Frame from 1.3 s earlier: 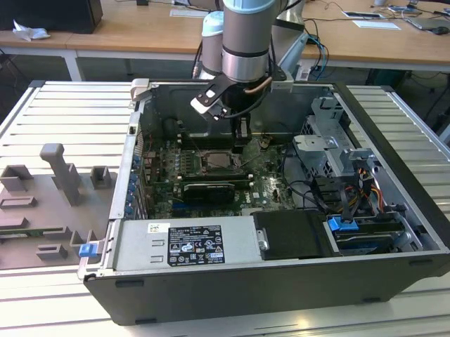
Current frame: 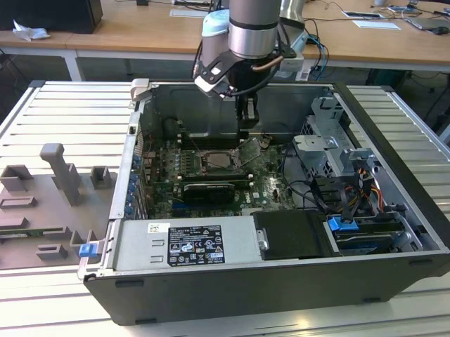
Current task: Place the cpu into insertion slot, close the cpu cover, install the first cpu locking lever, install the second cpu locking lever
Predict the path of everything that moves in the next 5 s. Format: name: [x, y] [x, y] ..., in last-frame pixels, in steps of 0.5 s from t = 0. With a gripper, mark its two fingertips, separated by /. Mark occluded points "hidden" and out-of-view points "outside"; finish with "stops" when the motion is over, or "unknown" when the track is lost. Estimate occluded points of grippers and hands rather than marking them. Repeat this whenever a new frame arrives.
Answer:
metal CPU socket cover: [247, 151] [247, 151] [247, 151] [247, 151] [247, 151] [246, 150] [244, 150] [241, 149] [238, 148] stops
gripper: [244, 140]/[244, 140] [249, 140]/[249, 140] [260, 141]/[259, 140] [269, 146]/[268, 146] [266, 147]/[266, 147] [264, 146]/[264, 146] [262, 145]/[262, 145] [257, 145]/[257, 145] [252, 145]/[252, 145] stops

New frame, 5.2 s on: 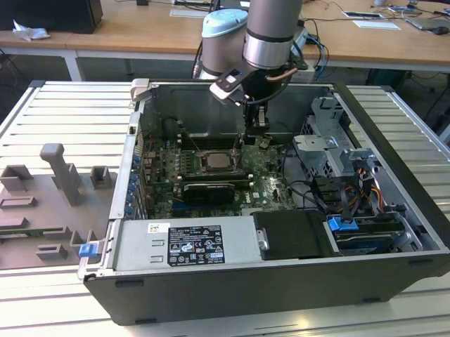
metal CPU socket cover: [236, 148] [234, 148] [233, 148] [224, 157] [219, 161] stops
gripper: [250, 145]/[250, 145] [248, 146]/[248, 145] [246, 146]/[246, 145] [243, 146]/[243, 145] [237, 146]/[237, 146] [230, 148]/[230, 148] [224, 151]/[224, 151] [224, 153]/[223, 153] [223, 154]/[223, 153] [221, 153]/[221, 153] [221, 150]/[221, 150]

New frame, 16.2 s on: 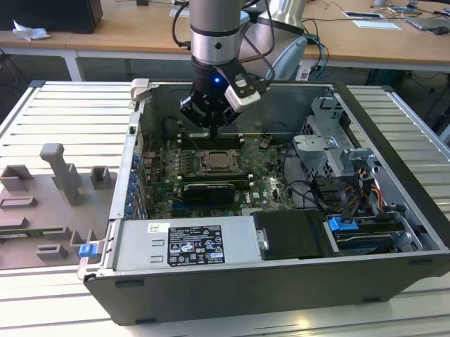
gripper: [212, 142]/[212, 142] [202, 143]/[201, 143] [195, 143]/[195, 143] [186, 143]/[185, 143] [182, 143]/[182, 143] [181, 142]/[181, 142] [181, 141]/[181, 141] stops

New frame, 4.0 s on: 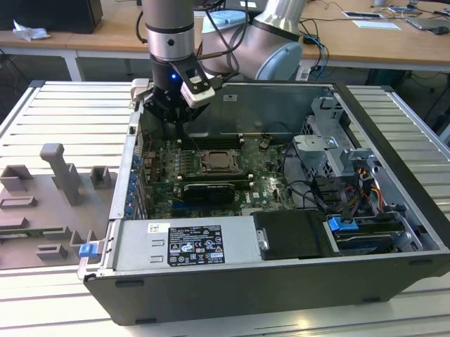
metal CPU locking lever: [193, 141] [193, 141] [194, 140] [195, 139] [200, 140] [205, 141] [210, 143] [215, 144] stops
gripper: [181, 138]/[180, 138] [182, 138]/[182, 138] [183, 138]/[183, 138] [188, 138]/[187, 138] [191, 138]/[191, 138] [199, 139]/[199, 139] [208, 139]/[207, 139] [211, 138]/[211, 138] stops

